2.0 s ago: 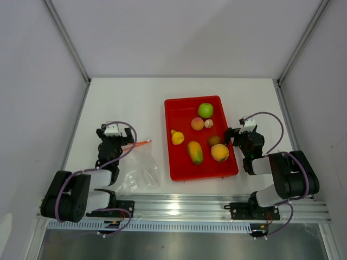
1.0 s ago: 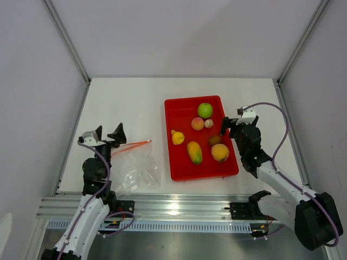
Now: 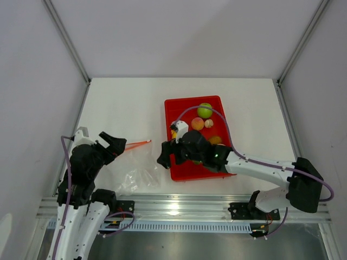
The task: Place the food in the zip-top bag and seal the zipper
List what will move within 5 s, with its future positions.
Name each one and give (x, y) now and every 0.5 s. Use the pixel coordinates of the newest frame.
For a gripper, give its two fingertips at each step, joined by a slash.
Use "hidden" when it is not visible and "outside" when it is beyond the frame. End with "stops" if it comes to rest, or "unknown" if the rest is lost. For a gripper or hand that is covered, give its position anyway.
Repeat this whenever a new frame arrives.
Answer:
clear zip-top bag with orange zipper: (133, 167) (133, 167) (135, 161) (138, 153) (145, 149) (155, 161) (165, 174) (163, 176) (160, 177) (156, 177) (151, 175)
robot's left gripper: (110, 150)/(124, 140) (110, 158)/(124, 148) (110, 160)/(125, 150) (106, 157)/(121, 147) (105, 150)/(121, 144) (118, 152)/(133, 146) (122, 154)/(135, 146) (134, 156)/(142, 149) (141, 153)/(142, 152) (142, 152)/(142, 152) (145, 154)/(145, 154)
robot's right gripper: (158, 161)/(172, 153) (140, 169)/(154, 161) (141, 176)/(147, 171) (145, 166)/(145, 166) (165, 150)/(165, 150) (172, 164)/(172, 164) (183, 181)/(183, 181) (182, 182)/(182, 182) (181, 182)/(182, 179) (179, 174)/(190, 161) (173, 147)/(187, 146)

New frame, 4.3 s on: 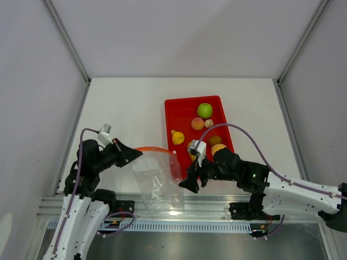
clear zip-top bag with orange zipper: (158, 178) (153, 176) (147, 174) (143, 172) (142, 173) (141, 174) (140, 175) (136, 177) (135, 174) (152, 153) (151, 157)
robot's left gripper: (141, 152)/(141, 152) (145, 153)/(145, 153) (142, 154)/(142, 154) (137, 155)/(137, 155) (136, 155)/(136, 155) (135, 154)/(135, 154) (135, 155)/(135, 155) (136, 155)/(136, 155) (135, 154)/(136, 155) (122, 147)/(135, 153) (131, 150)/(141, 152)
robot's right gripper: (179, 184)/(186, 171) (182, 154)/(195, 149) (161, 145)/(175, 149) (152, 140)/(165, 148) (150, 144)/(162, 152) (153, 145)/(165, 153) (151, 148)/(159, 154) (144, 149)/(150, 154) (146, 150)/(146, 150) (152, 144)/(152, 144) (148, 153)/(148, 153)

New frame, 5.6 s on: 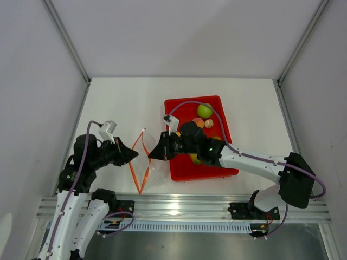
clear zip-top bag with orange zipper: (149, 161) (143, 159) (144, 161) (140, 161) (139, 160) stops
yellow-green mango: (195, 153) (195, 153) hidden hidden (195, 153) (195, 153) (194, 151) (180, 148) (147, 163) (140, 174) (147, 166)
robot's left gripper: (137, 153)/(137, 153) (129, 153)/(129, 153) (134, 153)/(134, 153) (135, 152)/(135, 152) stops
robot's right gripper: (149, 156)/(149, 156) (162, 157)/(162, 157) (161, 165)/(168, 163) (167, 161)/(184, 157) (195, 153)/(213, 153) (190, 160)/(207, 158) (192, 158)/(199, 157) (179, 156)/(188, 153) (147, 174)/(152, 169) (141, 184)/(147, 181) (147, 173)/(153, 174)

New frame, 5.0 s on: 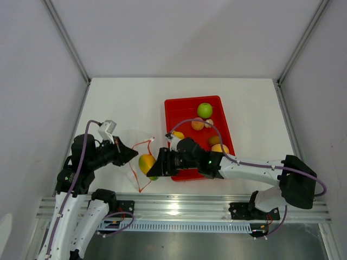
yellow-green mango: (149, 167) (138, 158) (132, 165) (132, 165) (133, 166) (139, 166) stops
round orange fruit with green leaf: (220, 153) (220, 153) (220, 153) hidden (220, 153) (220, 153) (221, 152) (222, 151) (221, 151) hidden (181, 154)
robot's left gripper: (137, 152)/(137, 152) (139, 153)/(139, 153) (139, 154)/(139, 154) (139, 154)/(139, 154) (139, 153)/(139, 153) (143, 155)/(143, 155) (143, 153)/(143, 153) (145, 155)/(145, 155) (147, 154)/(147, 154) stops
robot's right gripper: (148, 175)/(154, 175) (134, 165)/(144, 164) (141, 167)/(154, 165) (155, 164)/(170, 159) (203, 127)/(221, 132) (211, 139)/(229, 145) (213, 145)/(231, 152) (212, 149)/(230, 154) (212, 148)/(228, 151) (206, 147)/(222, 148) (171, 160)/(185, 151)

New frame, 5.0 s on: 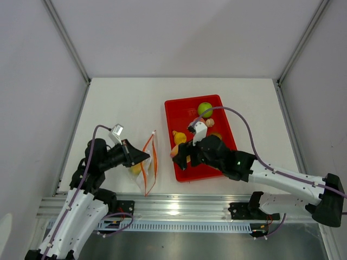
round orange fruit with green leaf: (181, 154) (163, 162) (149, 169) (153, 165) (154, 165) (152, 167) (154, 168) (149, 171) (147, 172) stops
robot's right gripper: (174, 158)/(188, 150) (146, 176)/(154, 163) (144, 178)/(153, 166) (147, 170)/(159, 161) (147, 168)/(160, 159) (148, 167)/(163, 158) (156, 160)/(170, 152) (157, 155)/(161, 153) (158, 150)/(170, 142) (184, 126)/(201, 128) (181, 128)/(195, 135)

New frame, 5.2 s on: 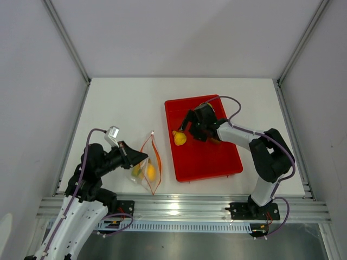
yellow pear: (179, 138) (179, 139) (182, 138) (182, 137) (174, 149) (167, 163) (159, 172) (156, 168) (155, 171) (154, 175) (153, 175)
robot's right gripper: (179, 130)/(193, 137) (175, 132)/(187, 138) (177, 134)/(184, 139) (181, 132)/(189, 134) (175, 149)/(183, 144) (167, 162)/(175, 159) (157, 168)/(165, 169) (154, 161)/(163, 163) (145, 163)/(160, 162) (156, 163)/(171, 160) (196, 139)/(212, 141)

